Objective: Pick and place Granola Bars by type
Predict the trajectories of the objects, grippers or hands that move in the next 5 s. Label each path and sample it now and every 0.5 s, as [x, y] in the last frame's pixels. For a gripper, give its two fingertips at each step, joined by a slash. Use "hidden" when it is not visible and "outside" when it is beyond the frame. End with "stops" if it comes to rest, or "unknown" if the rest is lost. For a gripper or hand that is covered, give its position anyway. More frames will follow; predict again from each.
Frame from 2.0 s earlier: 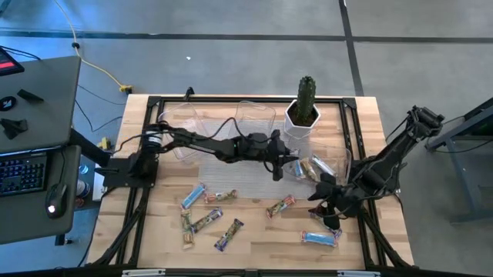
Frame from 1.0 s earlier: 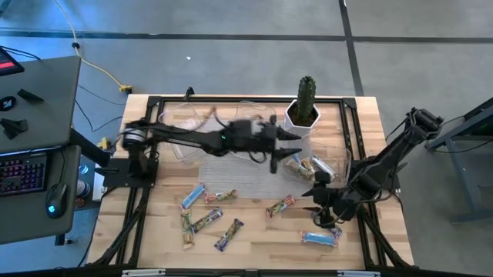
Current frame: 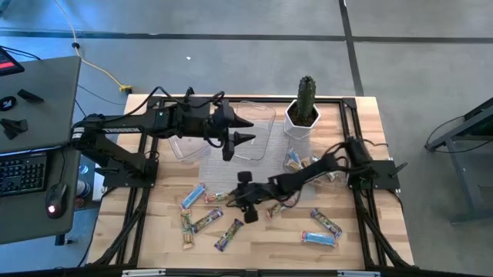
granola bar with pink ends: [220, 196] [220, 196] [222, 196] [240, 148] [253, 125] [253, 127] [253, 131] stops
robot's left gripper: [254, 126]/[255, 137] [254, 132]/[255, 142] [246, 141]/[246, 150] [231, 145]/[230, 155] [230, 148]/[229, 158] [228, 145]/[229, 155] stops
robot's right gripper: [231, 204]/[230, 195] [225, 199]/[224, 191] [227, 196]/[226, 192] [245, 150]/[246, 145] [256, 130]/[257, 126] [259, 133]/[260, 129] [255, 133]/[256, 127] [268, 159]/[266, 153] [286, 199]/[282, 193] [281, 210]/[278, 204] [283, 206]/[281, 201]

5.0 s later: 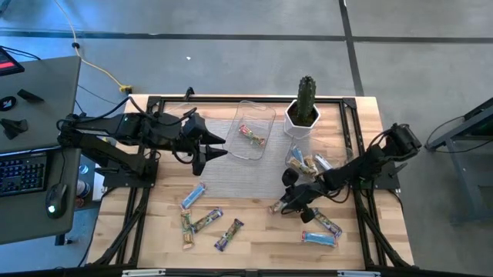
pink and blue granola bar: [283, 203] [273, 204] [246, 138] stops
light blue granola bar: [319, 239] [319, 239] [319, 239] [319, 239] [319, 239] [319, 239] [319, 239] [319, 239] [319, 239] hidden [302, 239]
robot's left gripper: [226, 142]/[228, 151] [226, 142]/[228, 152] [226, 142]/[228, 152] [225, 143]/[227, 153] [225, 143]/[227, 153] [225, 145]/[228, 154] [231, 150]/[234, 159] stops
robot's right gripper: [283, 206]/[281, 201] [272, 204]/[272, 204] [246, 141]/[246, 139] [248, 136]/[248, 132] [270, 176]/[269, 171] [314, 234]/[312, 228] [316, 237]/[314, 231] [319, 242]/[318, 236] [319, 246]/[318, 235] [317, 242]/[316, 233] [301, 241]/[300, 235]

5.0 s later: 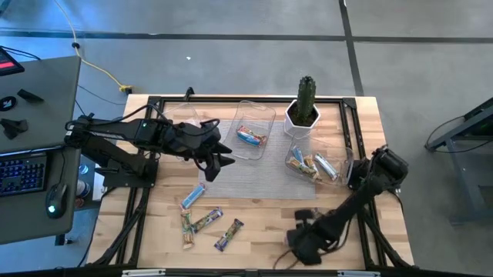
light blue granola bar: [302, 239] [268, 195] [250, 145] [252, 122] stops
robot's left gripper: [232, 152]/[235, 161] [232, 152]/[235, 161] [232, 152]/[234, 161] [230, 152]/[233, 162] [230, 155]/[232, 165] [203, 168]/[208, 176] [197, 189]/[203, 195] [196, 189]/[201, 196] [199, 189]/[204, 196] [197, 184]/[201, 191] [196, 187]/[200, 195]
robot's right gripper: [301, 241]/[300, 235] [266, 209]/[265, 205] [243, 138]/[244, 134] [244, 128]/[245, 124] [237, 128]/[238, 120] [256, 131]/[256, 121] [269, 147]/[268, 137] [269, 149]/[268, 138] [269, 149]/[268, 139] [269, 149]/[268, 139] [266, 154]/[265, 145]

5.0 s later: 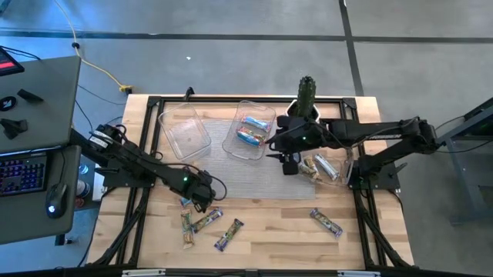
light blue granola bar: [193, 195] [197, 195] [201, 196] [212, 180] [237, 132] [243, 137] [244, 139] [244, 144] stops
robot's left gripper: [196, 187]/[200, 195] [197, 186]/[202, 194] [202, 191]/[204, 195] [230, 168]/[233, 173] [247, 124]/[250, 127] [249, 129]/[252, 133] [250, 131]/[253, 136] [249, 130]/[253, 136] [224, 156]/[229, 164] [207, 204]/[212, 212] [203, 211]/[207, 218]
robot's right gripper: [266, 154]/[265, 145] [268, 153]/[268, 144] [269, 160]/[270, 151] [270, 164]/[270, 156] [274, 182]/[274, 172] [276, 188]/[275, 179] [276, 186]/[275, 177] [277, 190]/[276, 181] [276, 187]/[276, 178] [273, 181]/[273, 172] [273, 181]/[273, 172]

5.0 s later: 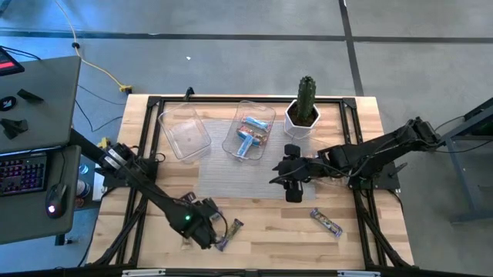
purple granola bar: [206, 220] [206, 220] [206, 220] hidden hidden [194, 145] [195, 146] [197, 152] [197, 156] stops
robot's left gripper: [203, 211]/[207, 218] [206, 212]/[210, 220] [208, 213]/[211, 221] [214, 213]/[215, 218] [213, 159]/[214, 163] [189, 137]/[191, 140] [195, 139]/[196, 142] [195, 144]/[197, 147] [194, 136]/[198, 143] [202, 124]/[207, 131] [204, 127]/[210, 134]
robot's right gripper: [273, 181]/[273, 172] [272, 179]/[273, 170] [272, 178]/[273, 169] [272, 178]/[272, 169] [272, 178]/[272, 169] [271, 178]/[271, 169] [268, 177]/[268, 168] [265, 175]/[266, 166] [296, 191]/[297, 182] [322, 219]/[325, 211] [332, 228]/[334, 220]

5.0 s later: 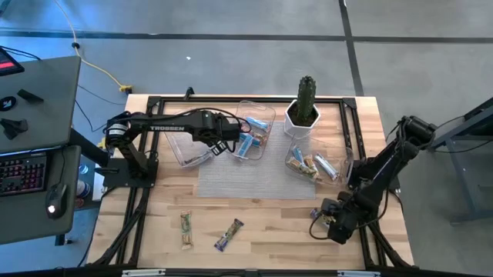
purple granola bar: [326, 222] [310, 218] [295, 214] [273, 203] [239, 182] [206, 160] [186, 148] stops
robot's left gripper: [204, 127]/[210, 134] [204, 127]/[210, 134] [202, 126]/[208, 134] [209, 109]/[216, 117] [204, 103]/[211, 112] [204, 103]/[211, 112] [203, 104]/[210, 112] [202, 148]/[207, 156] [224, 223]/[229, 230] [232, 223]/[237, 229] [231, 224]/[236, 230]
robot's right gripper: [332, 228]/[334, 220] [332, 233]/[334, 225] [328, 236]/[329, 232] [258, 189]/[258, 185] [204, 149]/[205, 145] [196, 145]/[196, 140] [204, 144]/[204, 138] [258, 157]/[257, 150] [266, 158]/[266, 151] [272, 158]/[271, 151] [273, 158]/[272, 151]

